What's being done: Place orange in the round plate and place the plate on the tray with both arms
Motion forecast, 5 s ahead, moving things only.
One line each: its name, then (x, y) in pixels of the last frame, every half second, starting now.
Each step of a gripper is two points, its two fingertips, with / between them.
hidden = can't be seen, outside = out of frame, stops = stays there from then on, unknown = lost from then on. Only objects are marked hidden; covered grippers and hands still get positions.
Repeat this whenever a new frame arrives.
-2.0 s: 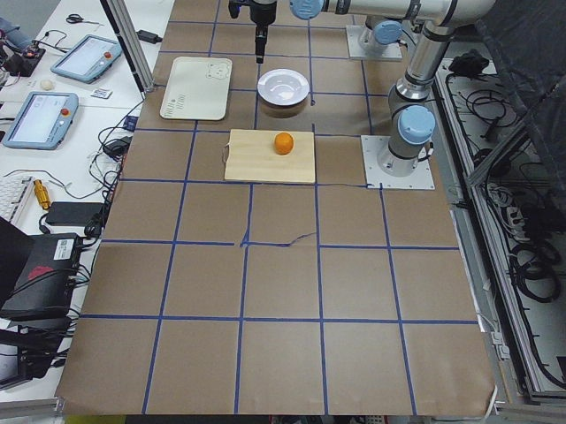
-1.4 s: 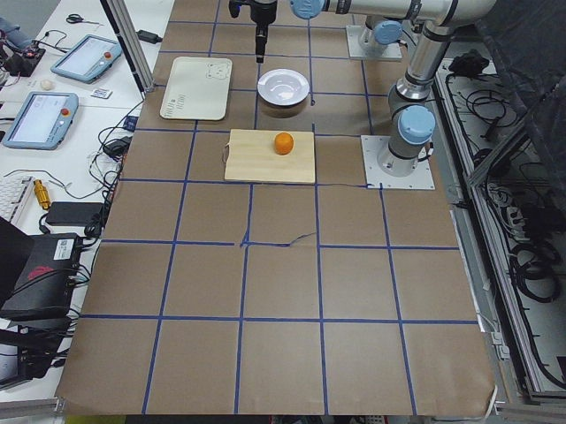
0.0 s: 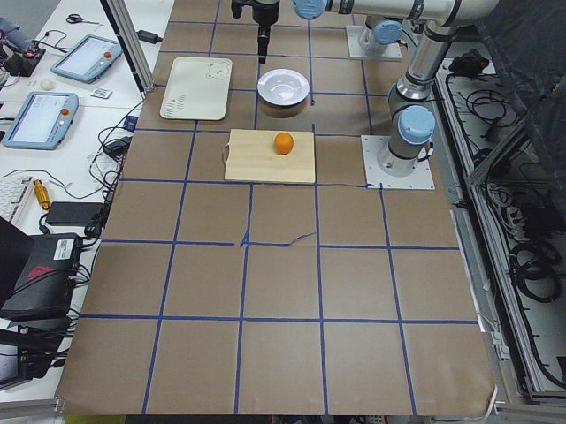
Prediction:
orange: (283, 143) (283, 143) (283, 143) (283, 143) (283, 143) (282, 133) (280, 112) (279, 92) (280, 89) stops
robot's left gripper: (263, 63)/(265, 46) (263, 64)/(265, 46) (275, 87)/(276, 70) (284, 129)/(283, 114) (289, 146)/(287, 131) (288, 146)/(287, 134) (278, 131)/(276, 118) (286, 98)/(282, 85) (291, 89)/(287, 76) (287, 89)/(283, 73) (275, 69)/(271, 52)

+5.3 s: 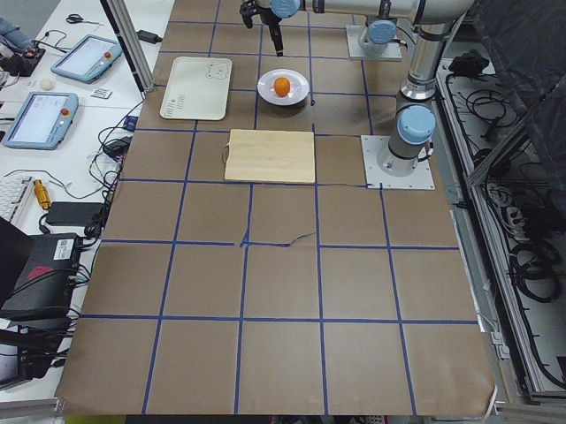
robot's left gripper: (281, 56)/(277, 39) (268, 55)/(266, 37) (260, 62)/(260, 44) stops
robot's right gripper: (275, 5)/outside (268, 28)/(269, 26) (269, 48)/(270, 49) (273, 60)/(272, 61) (278, 68)/(276, 70) (279, 72)/(277, 74) (282, 76)/(280, 77) stops

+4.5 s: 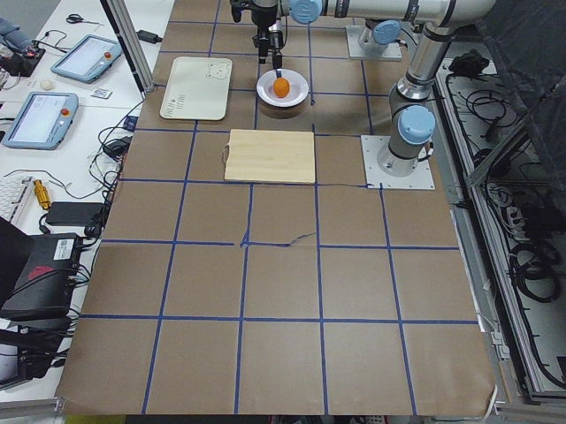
orange: (280, 87) (274, 83) (267, 79) (245, 78) (223, 78) (200, 78) (200, 81) stops
white round plate: (282, 88) (275, 84) (267, 79) (246, 79) (225, 79) (204, 79) (203, 81) stops
robot's right gripper: (282, 79)/(281, 79) (279, 77)/(279, 78) (269, 71)/(269, 72) (242, 66)/(243, 66) (216, 64)/(216, 65) (210, 70)/(211, 70) (211, 73)/(212, 73) (210, 71)/(214, 72) (207, 62)/(214, 63) (210, 44)/(217, 43) (234, 15)/(241, 8)

